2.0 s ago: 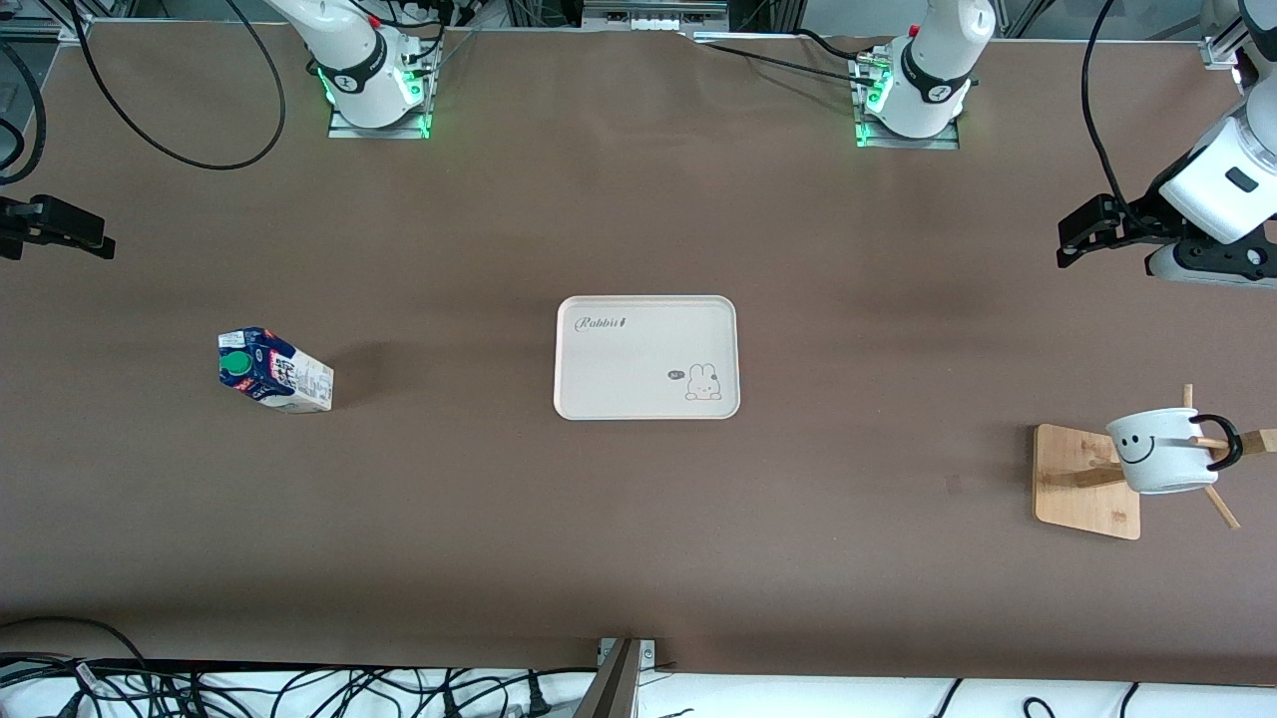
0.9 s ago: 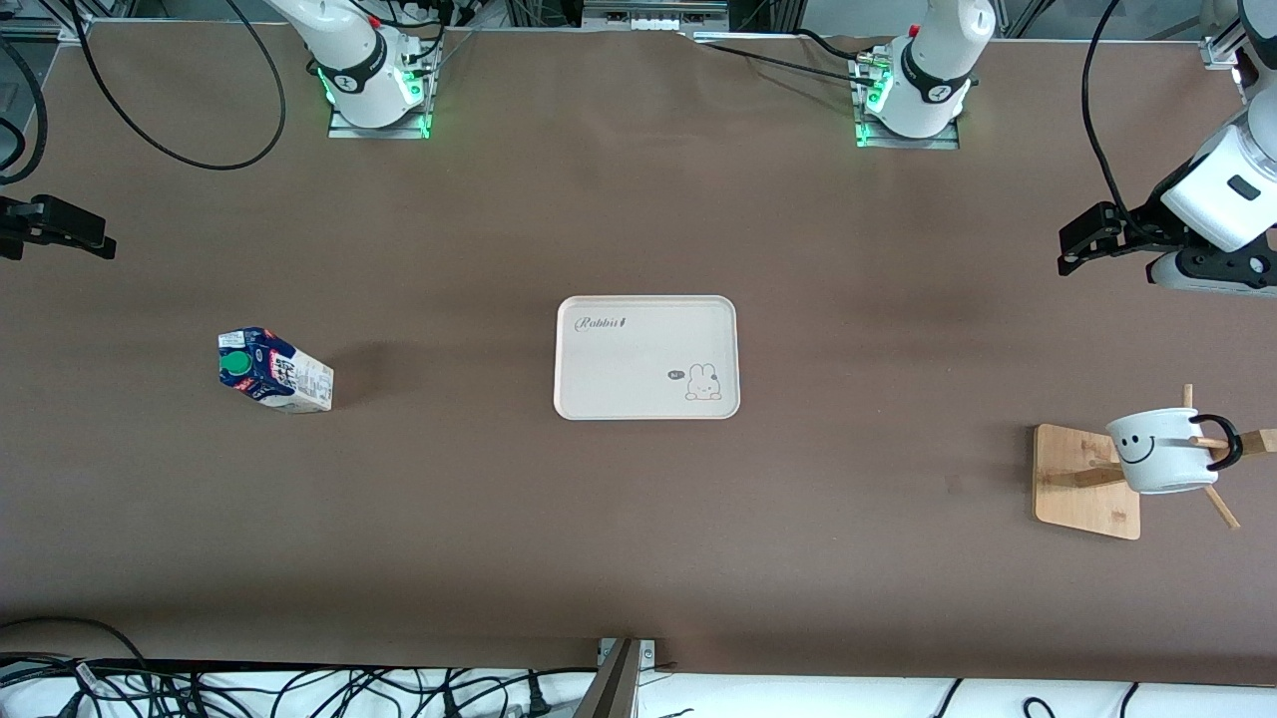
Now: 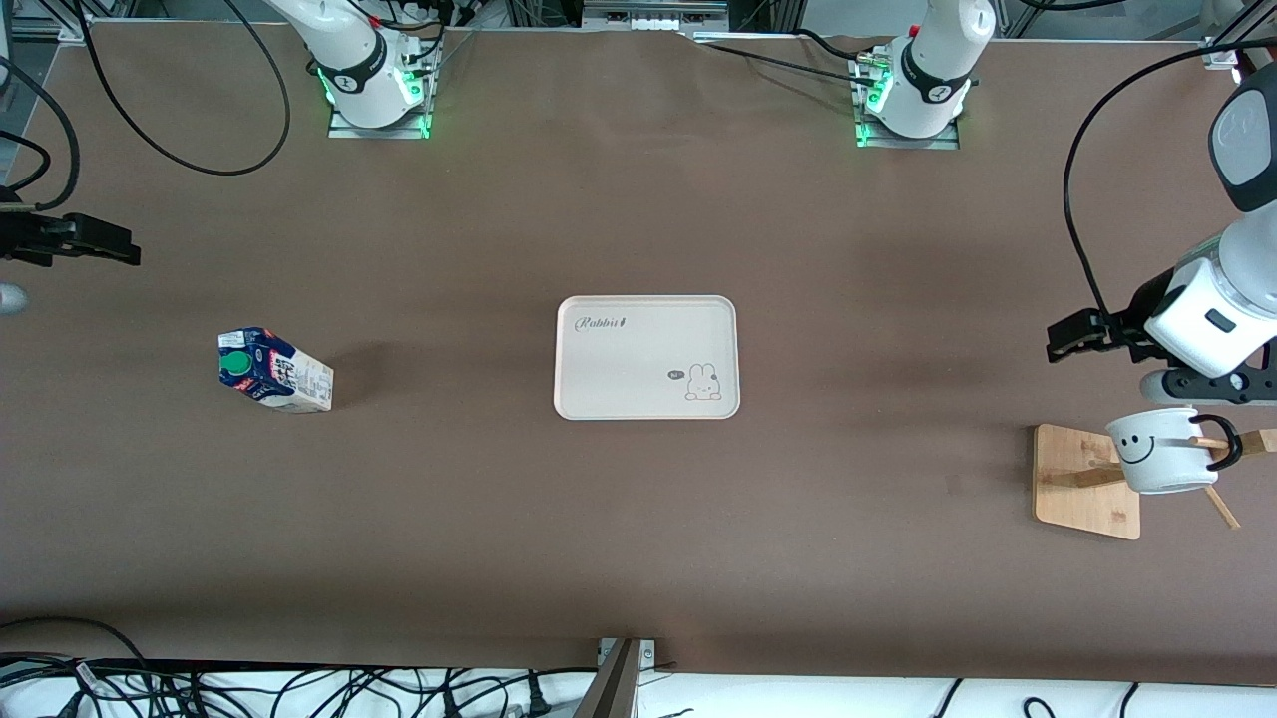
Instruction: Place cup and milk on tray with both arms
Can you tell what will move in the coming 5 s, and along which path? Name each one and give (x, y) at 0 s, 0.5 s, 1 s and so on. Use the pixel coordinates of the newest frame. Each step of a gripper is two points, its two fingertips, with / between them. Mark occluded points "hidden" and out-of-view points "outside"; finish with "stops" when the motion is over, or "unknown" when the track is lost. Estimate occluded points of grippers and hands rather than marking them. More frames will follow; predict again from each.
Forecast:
blue and white milk carton: (277, 371) (277, 371) (277, 371) (277, 371) (277, 371) (277, 371) (277, 371) (277, 371) (282, 371) (302, 360) (344, 333)
white smiley mug: (1167, 451) (1167, 451) (1167, 451) (1167, 451) (1167, 451) (1170, 455) (1172, 465) (1178, 466) (1177, 467) (1164, 459) (1135, 440)
robot's left gripper: (1051, 355)/(1127, 355) (1073, 390)/(1142, 379) (1099, 398)/(1159, 383) (1109, 396)/(1164, 378) (1095, 418)/(1142, 399) (1107, 447)/(1153, 427) (1118, 449)/(1139, 442) (1128, 451)/(1140, 447) (1125, 452)/(1130, 451) (1112, 445)/(1117, 444) (1088, 416)/(1093, 415)
robot's right gripper: (55, 258)/(135, 257) (111, 261)/(183, 259) (144, 290)/(212, 287) (170, 326)/(234, 323) (188, 339)/(249, 337) (196, 342)/(256, 340) (207, 347)/(265, 344) (210, 348)/(269, 344) (231, 347)/(263, 345) (236, 342)/(268, 339) (266, 304)/(299, 296)

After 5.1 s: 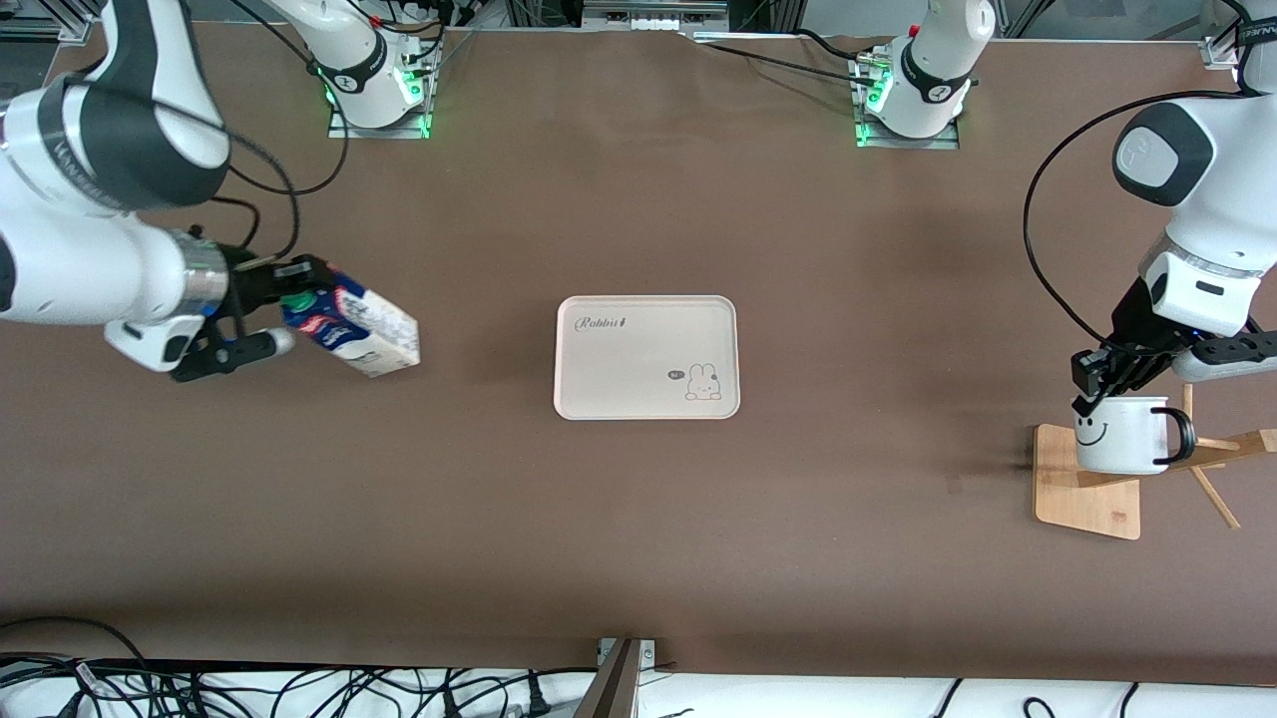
blue and white milk carton: (355, 325) (458, 335) (552, 346) (581, 336) (590, 329) (588, 319) stops
white smiley mug: (1127, 435) (1125, 420) (1095, 366) (1058, 314) (1011, 272) (990, 255) (953, 215) (911, 220) (821, 275) (730, 330) (692, 331)
robot's left gripper: (1080, 413)/(1086, 412) (1081, 396)/(1087, 395) (1058, 333)/(1064, 333) (1027, 277)/(1034, 277) (991, 231)/(997, 232) (972, 218)/(979, 218) (939, 187)/(946, 187) (903, 178)/(910, 177) (808, 256)/(813, 254) (701, 340)/(706, 337) (661, 336)/(665, 333)
robot's right gripper: (298, 293)/(331, 283) (412, 302)/(447, 295) (518, 306)/(552, 304) (545, 299)/(578, 297) (555, 297)/(587, 294) (548, 290)/(579, 286) (533, 292)/(591, 282) (520, 261)/(586, 252) (259, 298)/(334, 294) (132, 308)/(213, 313) (79, 321)/(157, 332)

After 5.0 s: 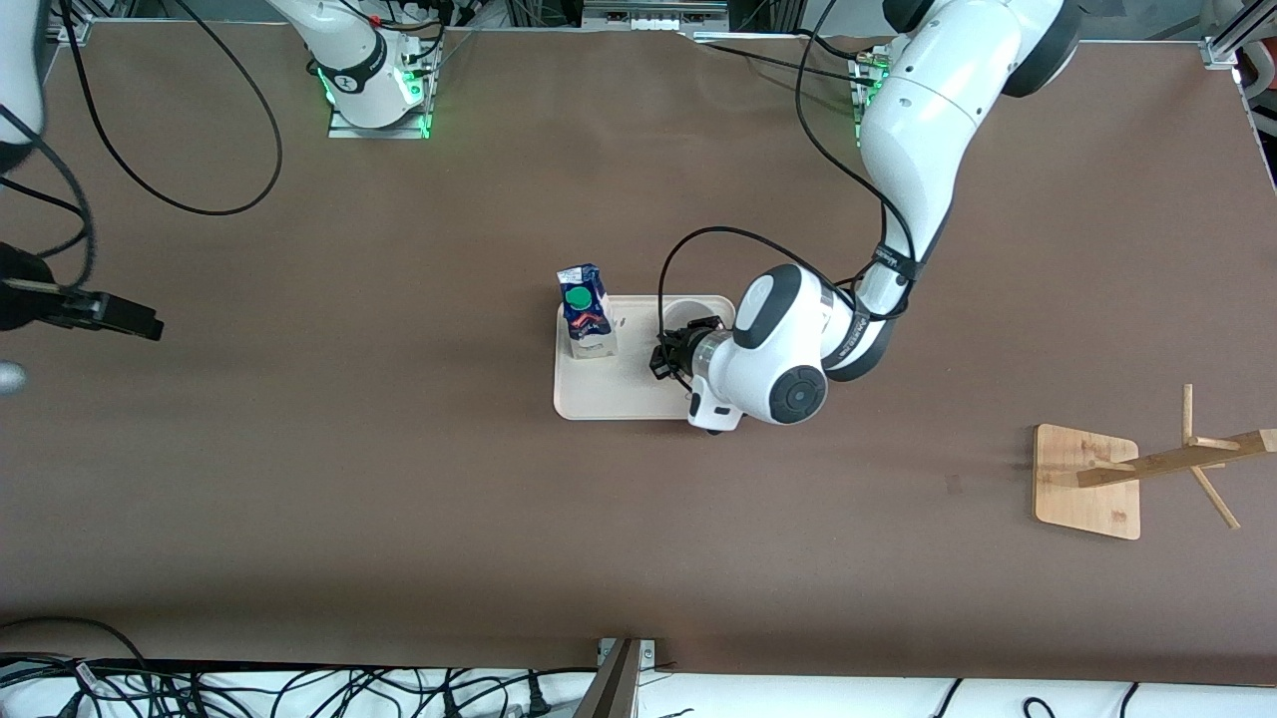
robot's left gripper: (661, 336)/(665, 333) (664, 348)/(687, 333) (663, 362)/(710, 334) (743, 349)/(806, 339) (903, 358)/(980, 369) (1034, 277)/(1122, 280) (1065, 274)/(1145, 272) (1057, 268)/(1137, 269) (1051, 255)/(1131, 256) stops
robot's right gripper: (79, 321)/(157, 332) (91, 306)/(170, 316) (94, 299)/(171, 309) (79, 296)/(156, 309) (100, 299)/(175, 310) (90, 307)/(166, 316) (90, 299)/(167, 307) (70, 303)/(148, 315) (61, 299)/(138, 312) (40, 275)/(118, 293) (38, 259)/(113, 278)

